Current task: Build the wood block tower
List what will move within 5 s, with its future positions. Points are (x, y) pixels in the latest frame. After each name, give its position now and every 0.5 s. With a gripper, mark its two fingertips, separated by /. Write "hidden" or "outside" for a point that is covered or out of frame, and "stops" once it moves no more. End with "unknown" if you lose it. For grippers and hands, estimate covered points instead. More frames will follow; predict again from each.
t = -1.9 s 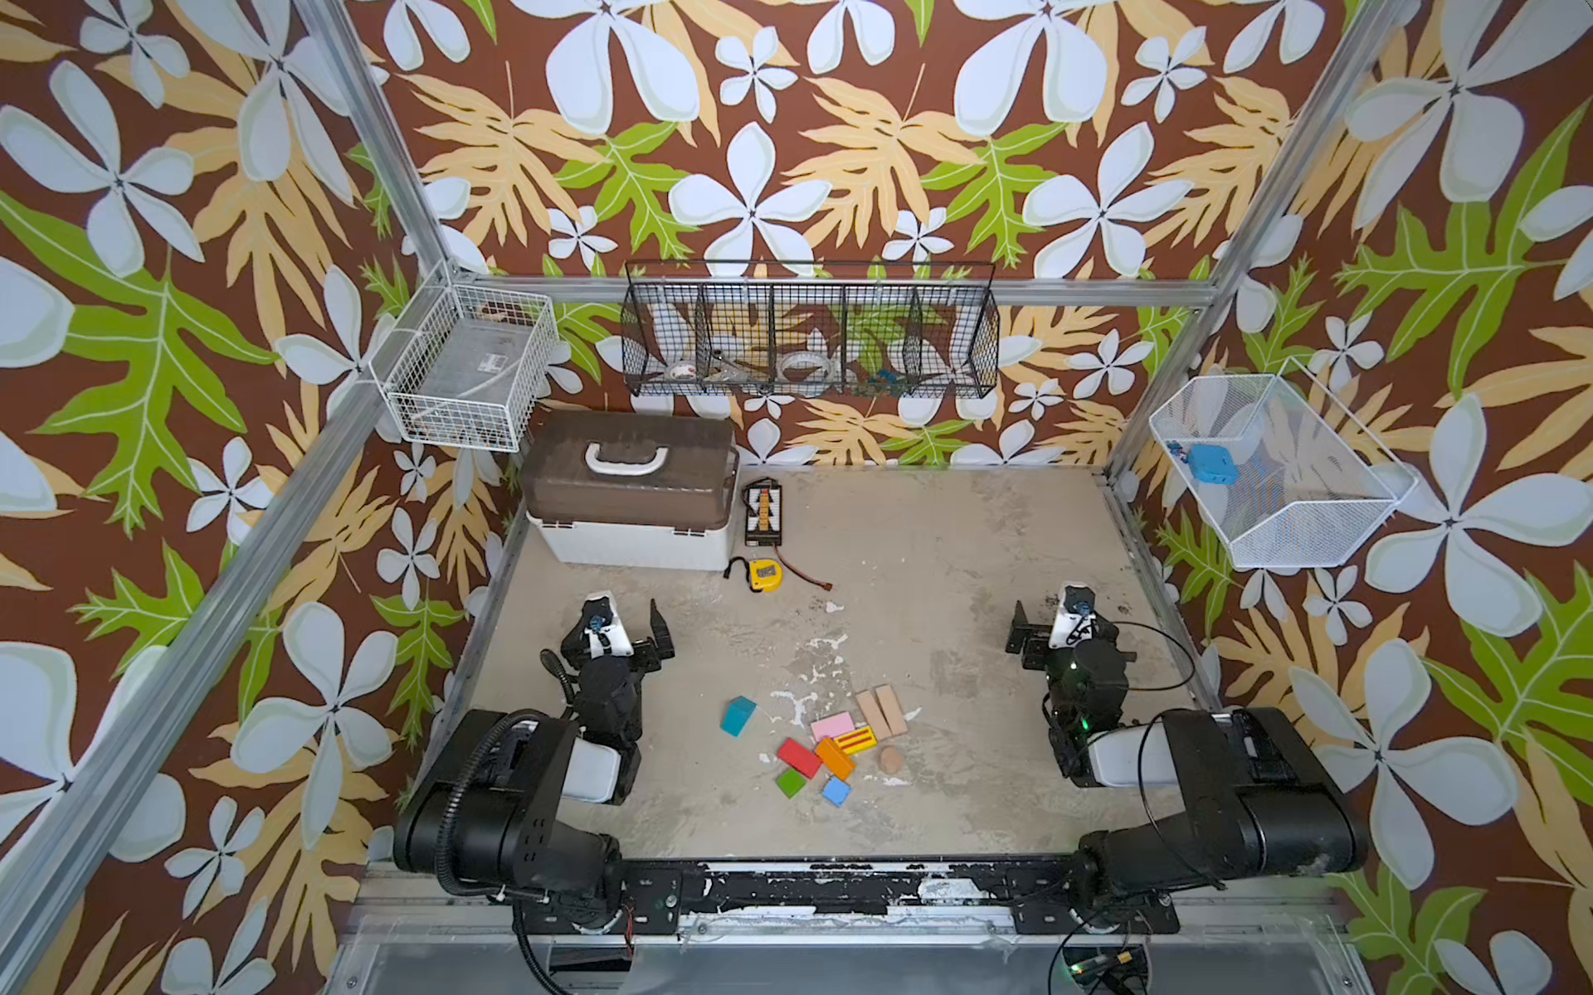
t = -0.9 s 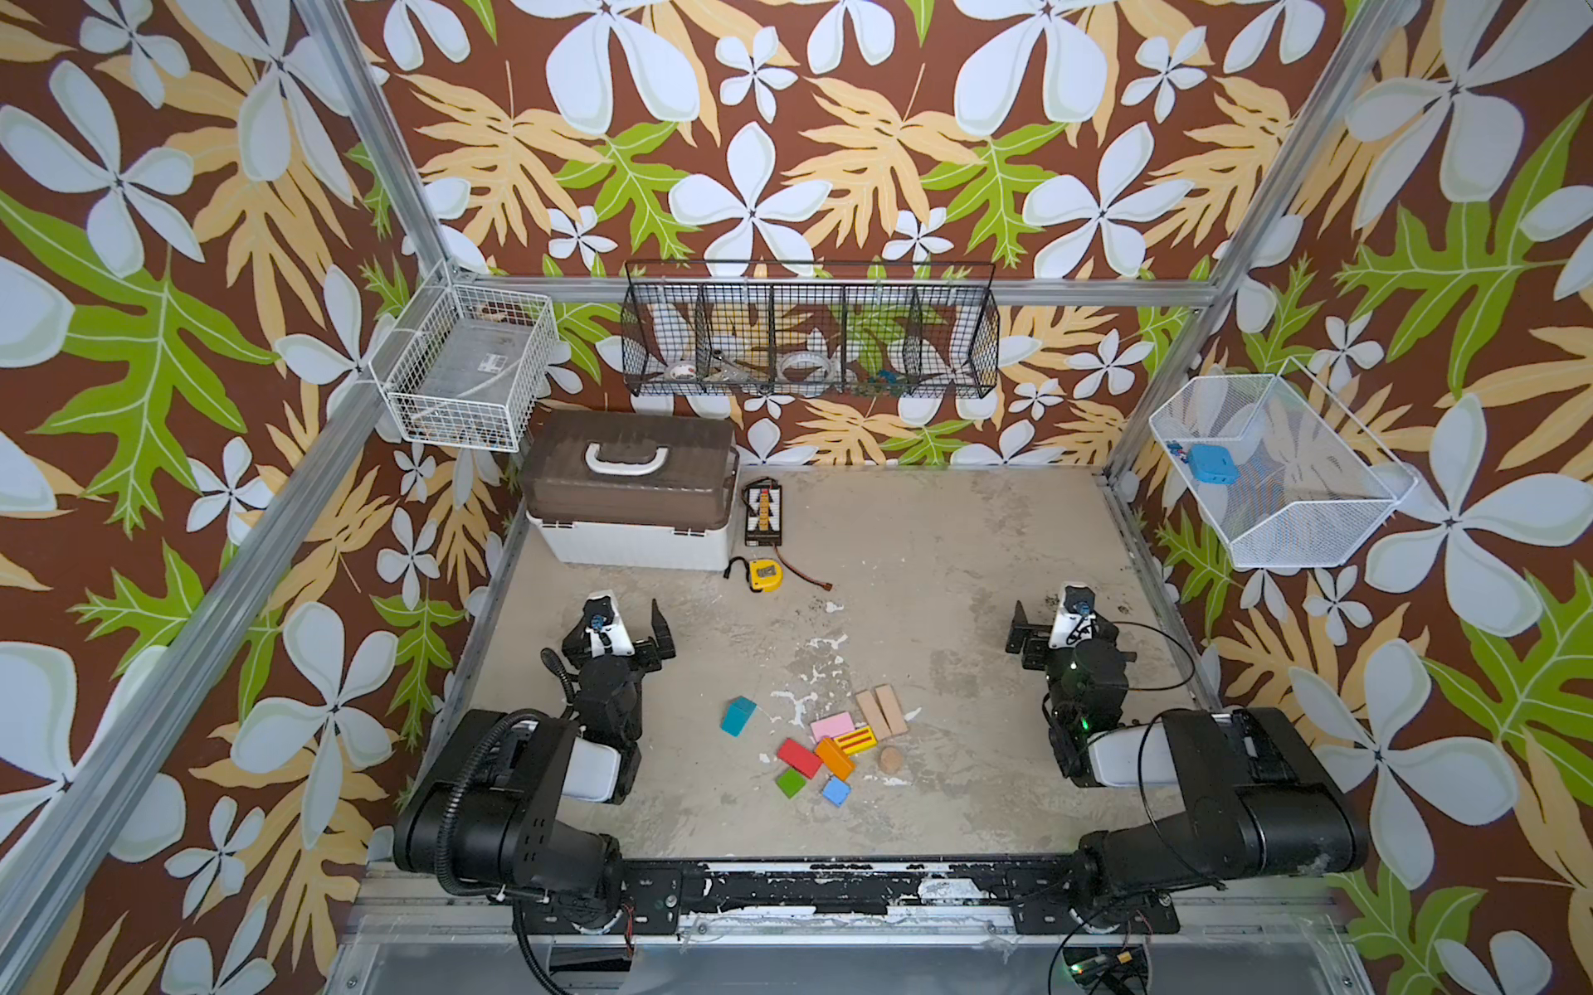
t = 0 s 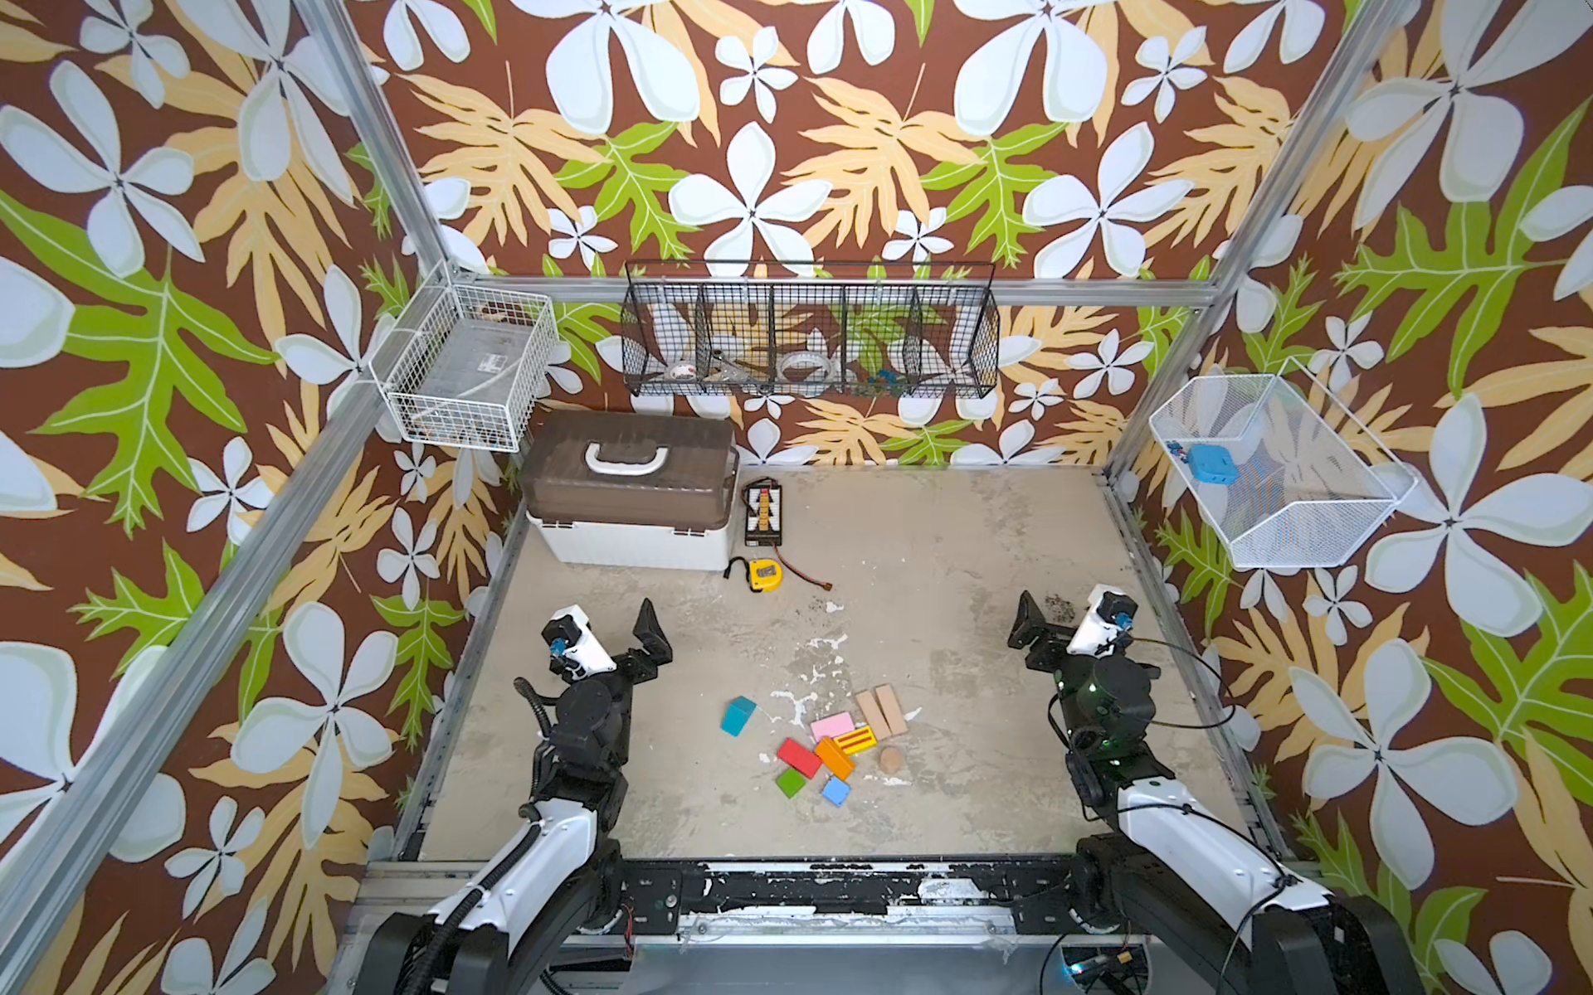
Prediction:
robot's left gripper: (586, 621)/(646, 601) (572, 610)/(624, 570) (569, 631)/(622, 591) stops
robot's right gripper: (1025, 594)/(1088, 606) (1015, 582)/(1068, 606) (893, 648)/(936, 654) (896, 693)/(937, 693) (875, 700)/(909, 695) (876, 700)/(904, 696) (895, 711)/(921, 708) (921, 708)/(936, 707) (967, 686)/(979, 689) (938, 559)/(949, 561) (946, 603)/(957, 603)

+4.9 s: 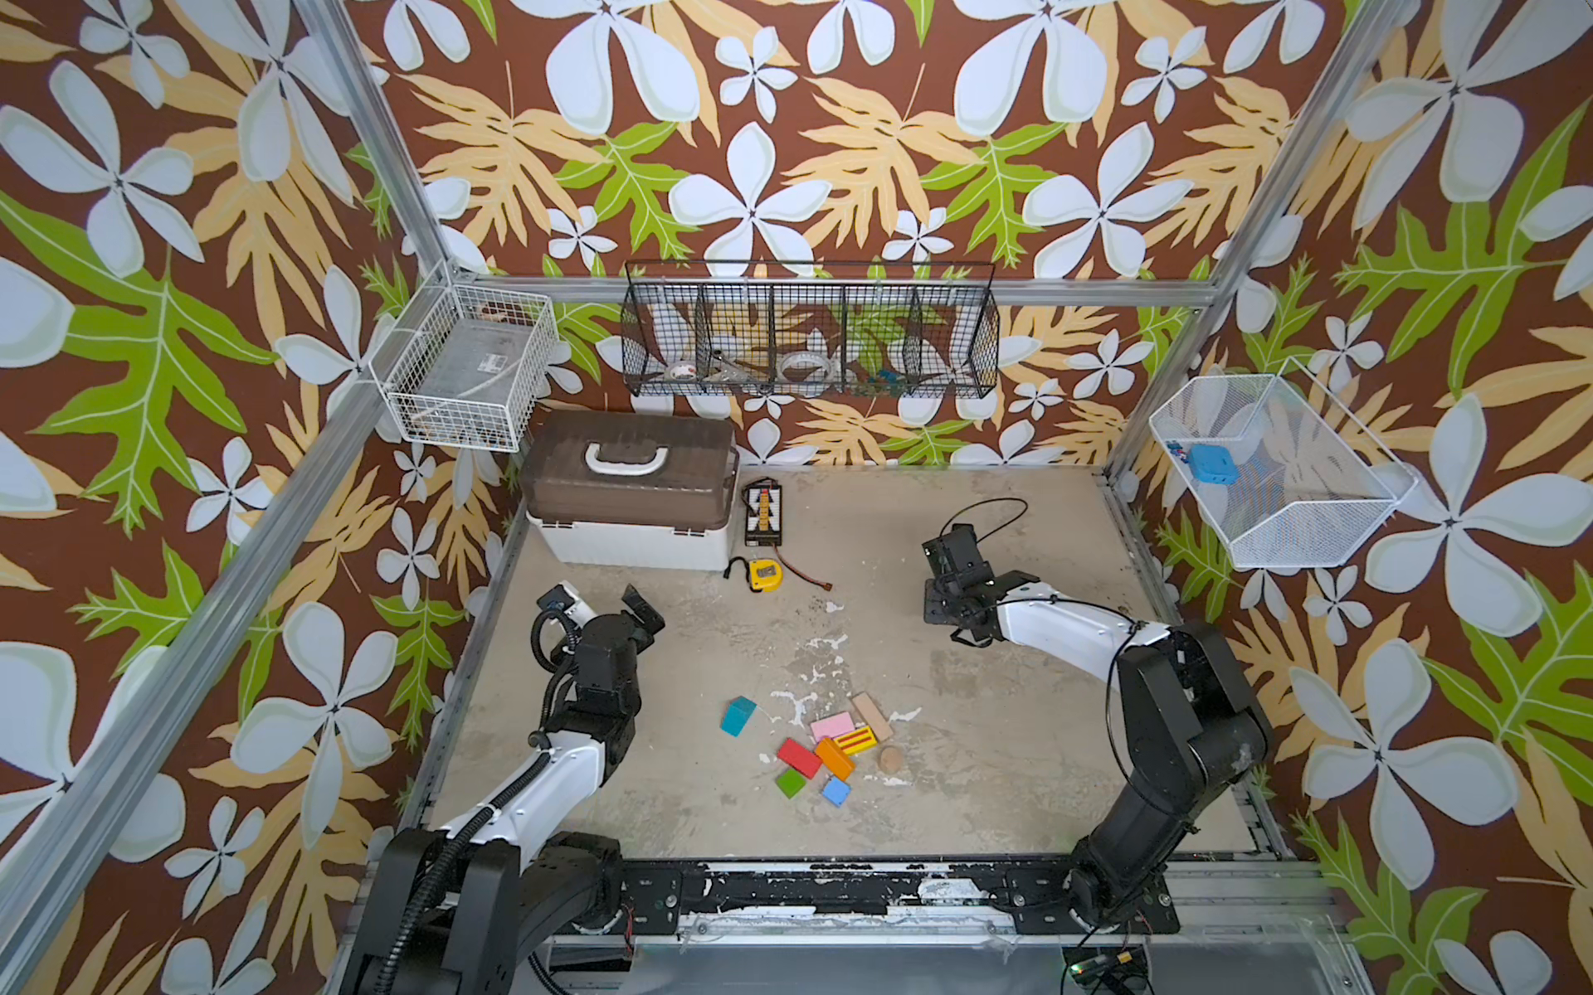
robot's left gripper: (578, 627)/(630, 589) (578, 627)/(630, 589) (578, 627)/(630, 589) (579, 625)/(631, 588) (579, 626)/(632, 588) (582, 625)/(634, 588) (584, 625)/(637, 589) (584, 625)/(637, 590) (639, 643)/(690, 619) (670, 643)/(719, 636) (665, 645)/(714, 637)
robot's right gripper: (945, 600)/(955, 601) (946, 609)/(957, 610) (938, 611)/(949, 611) (932, 612)/(949, 613) (933, 604)/(973, 607) (922, 592)/(978, 598) (858, 656)/(903, 654) (867, 713)/(902, 705) (867, 729)/(899, 719) (862, 735)/(894, 724) (857, 732)/(886, 723)

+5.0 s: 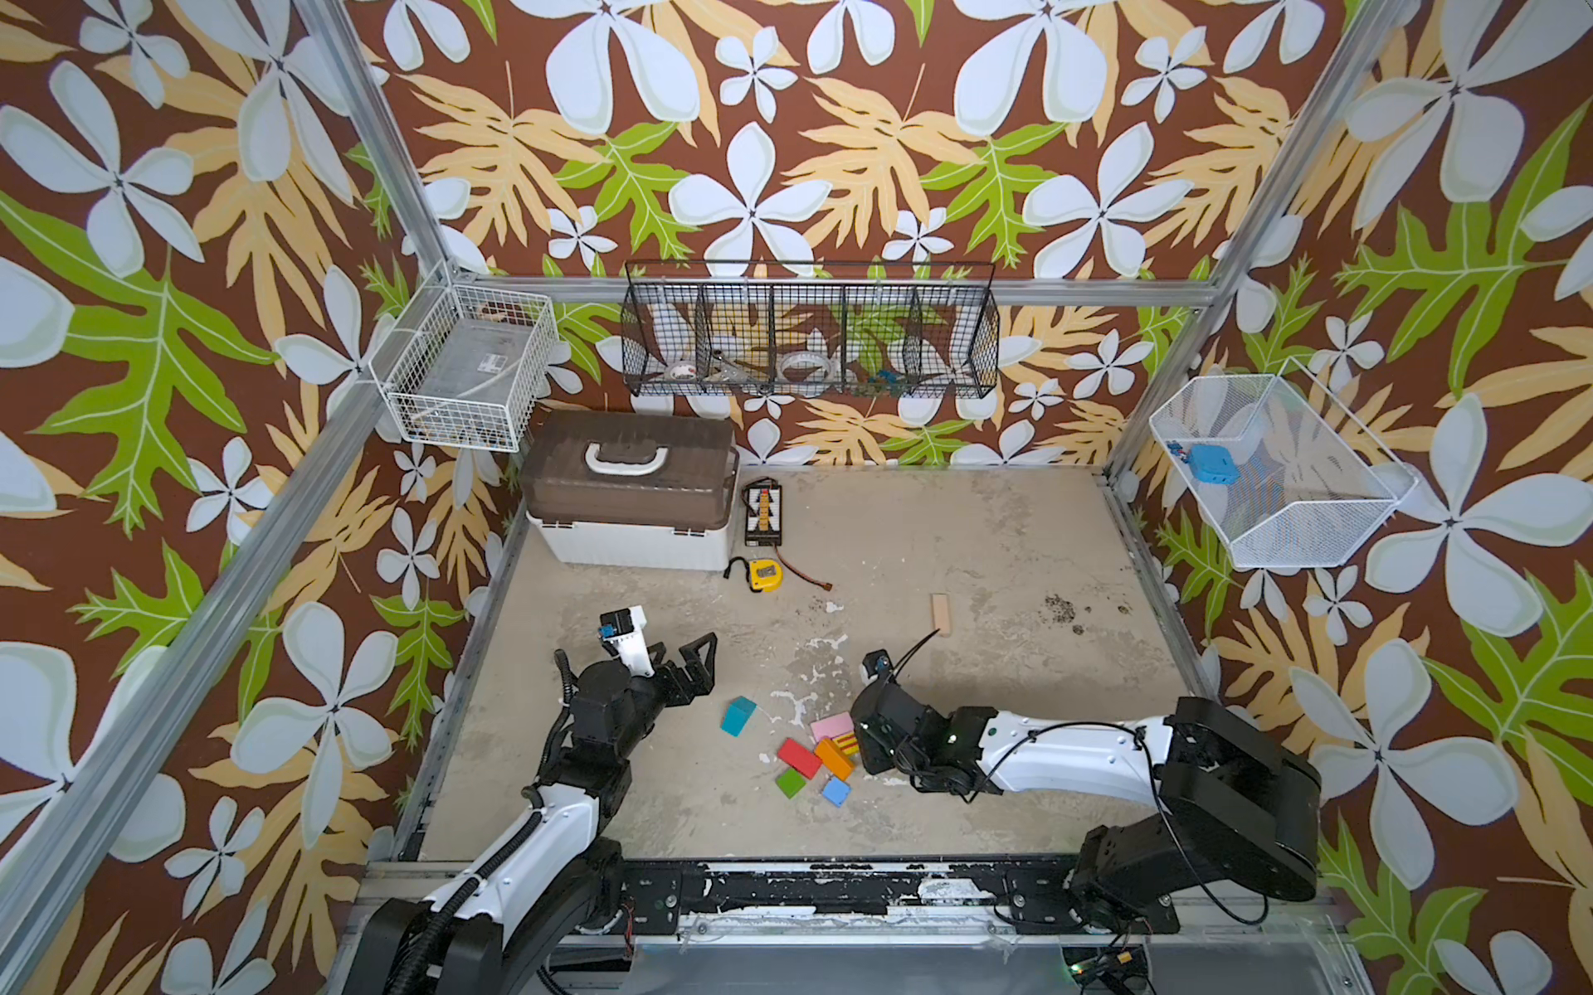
robot's right gripper: (857, 732)/(886, 723) (860, 723)/(886, 715) (870, 713)/(883, 710) (874, 692)/(886, 690) (888, 638)/(901, 638) (894, 620)/(905, 621) (904, 618)/(916, 618) (912, 614)/(924, 614) (912, 613)/(926, 613) (904, 608)/(947, 609) (913, 608)/(958, 611)

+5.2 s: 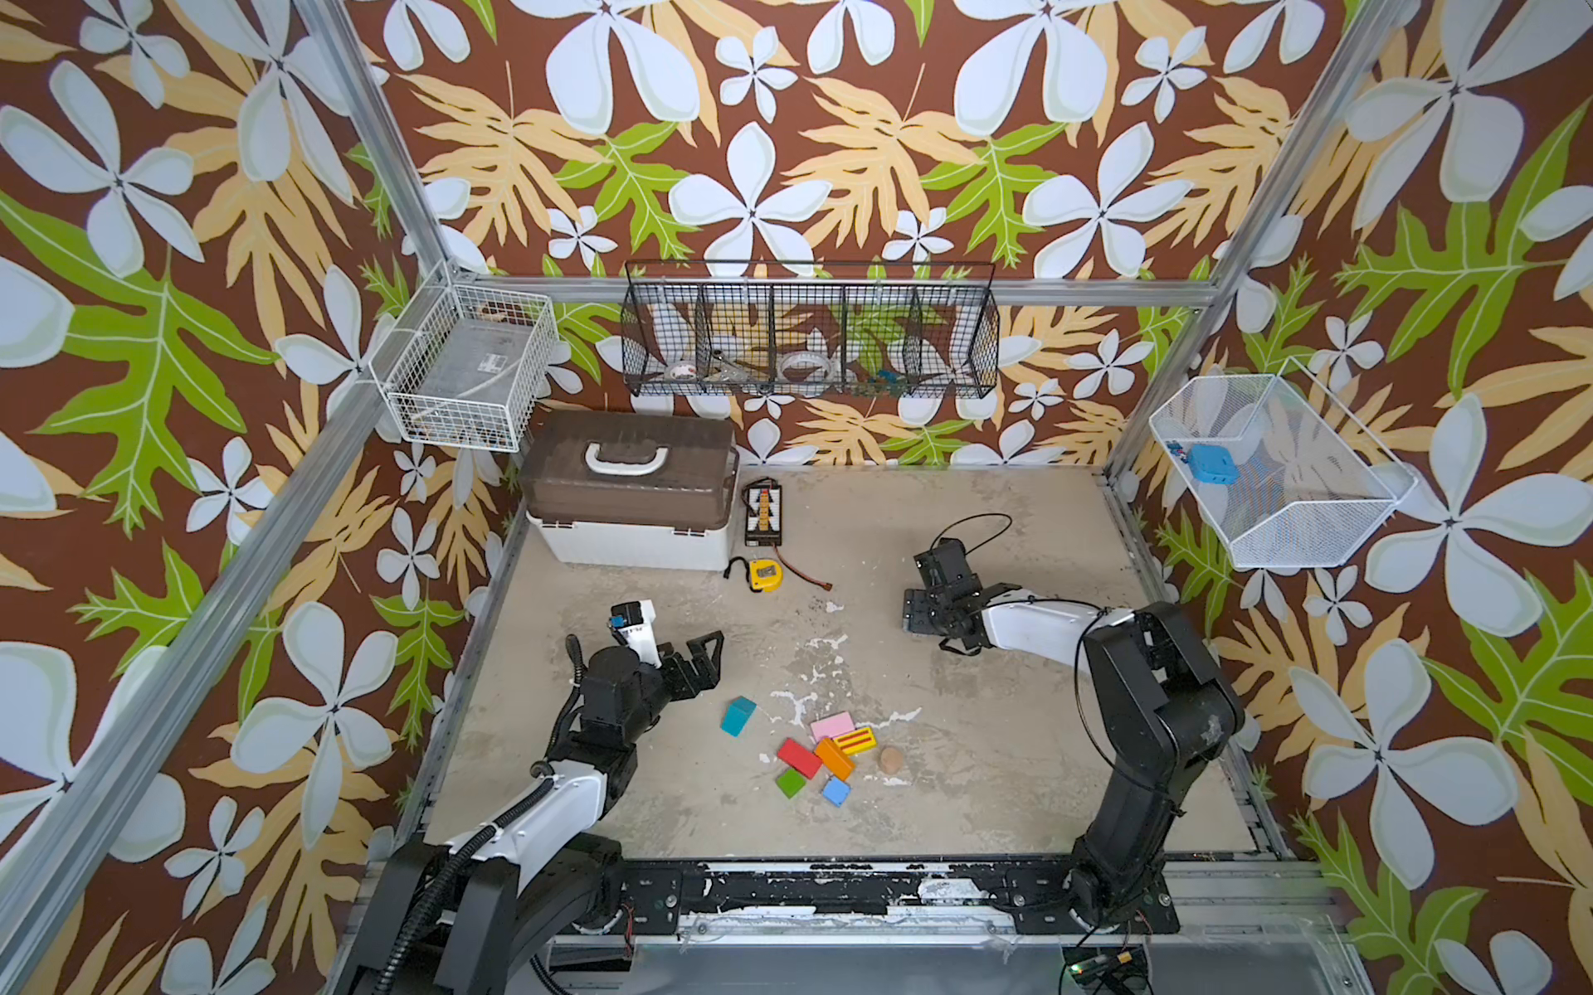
robot's right gripper: (911, 611)/(956, 614) (914, 620)/(960, 623) (919, 614)/(953, 617) (918, 617)/(962, 620) (919, 626)/(961, 629) (919, 610)/(958, 613) (919, 610)/(947, 612) (892, 621)/(918, 620) (874, 625)/(900, 623) (869, 633)/(914, 630) (838, 637)/(889, 628)

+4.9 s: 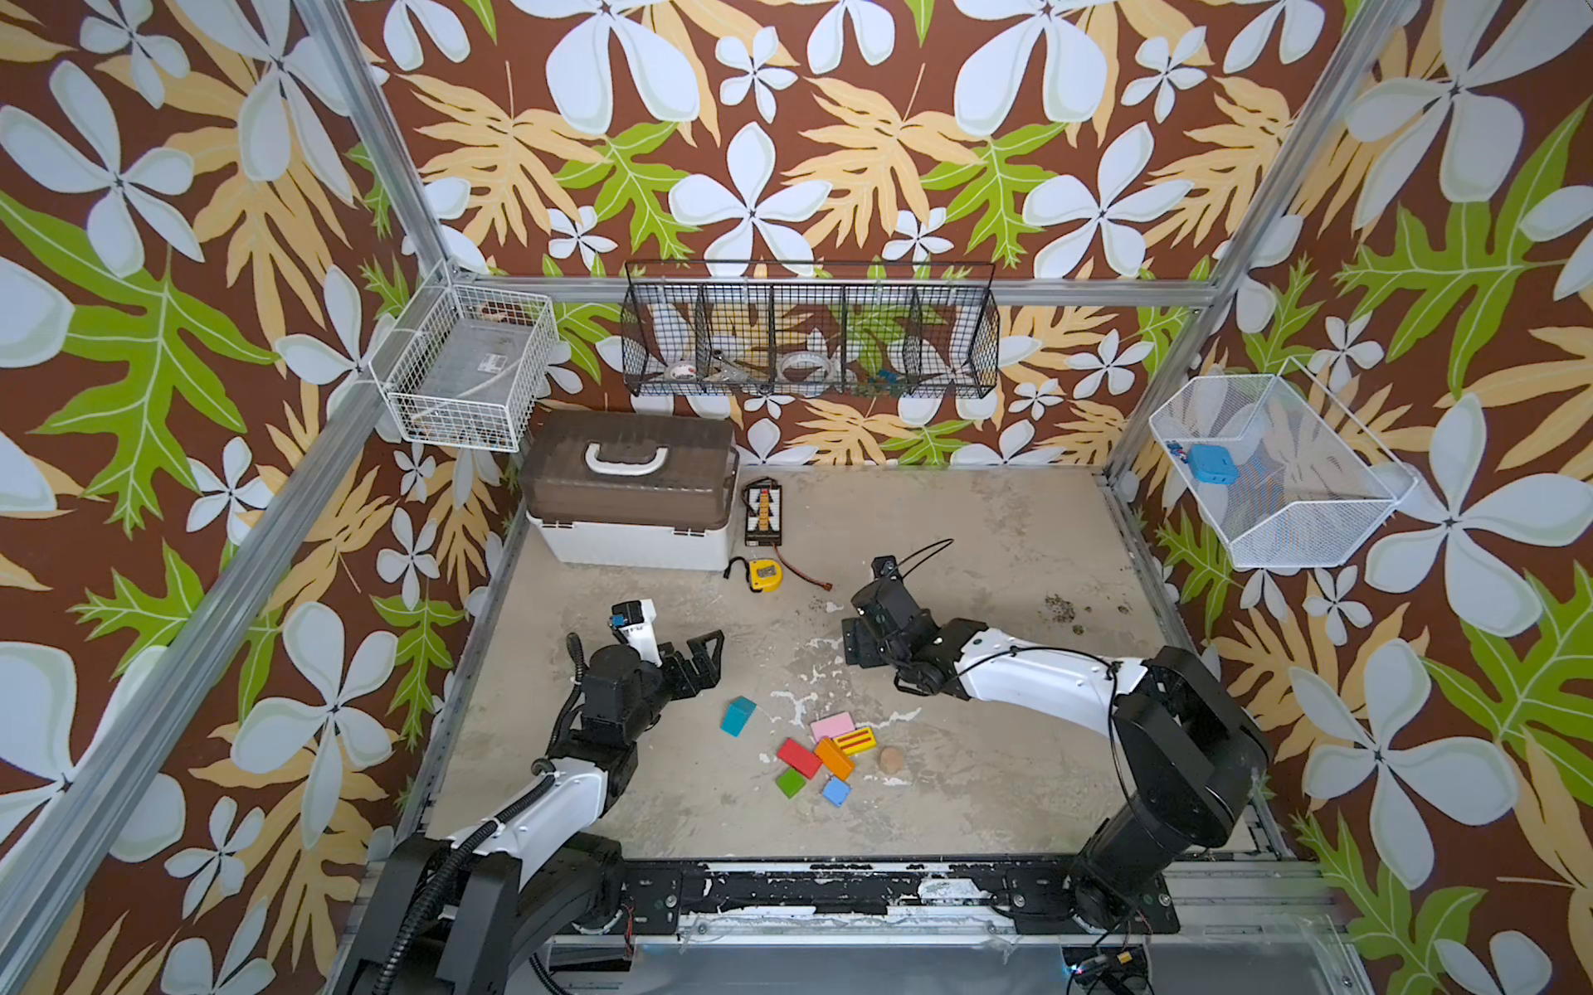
orange cylinder block: (834, 756) (834, 756) hidden hidden hidden hidden hidden (871, 736) (866, 735) (852, 738) (844, 741)
robot's right gripper: (848, 632)/(900, 624) (829, 680)/(877, 669) (817, 755)/(852, 743) (815, 750)/(843, 743) (830, 750)/(842, 747) (840, 736)/(877, 731) (855, 737)/(907, 730) (873, 721)/(934, 716) (892, 722)/(949, 719) (875, 725)/(929, 719) (892, 725)/(930, 721)

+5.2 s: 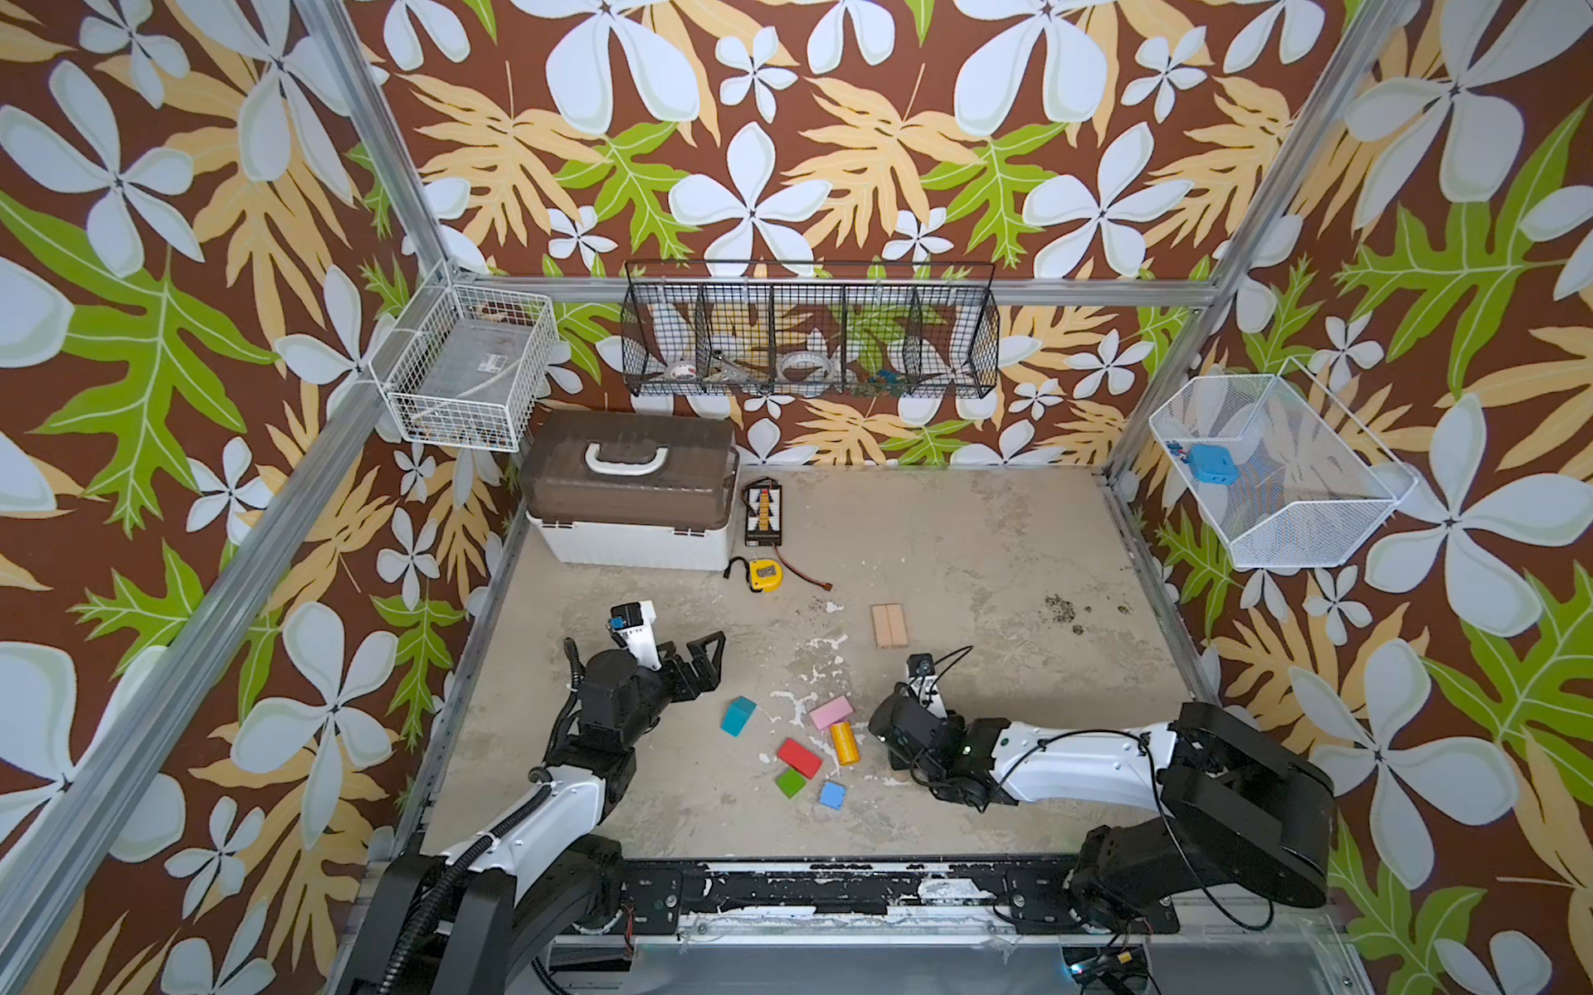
robot's left gripper: (675, 644)/(722, 636) (694, 646)/(741, 645) (703, 643)/(752, 645) stops
robot's right gripper: (894, 723)/(927, 721) (898, 686)/(931, 686) (908, 637)/(941, 641) (919, 555)/(951, 563) (896, 574)/(927, 577) (888, 600)/(917, 602) (871, 605)/(900, 605) stops

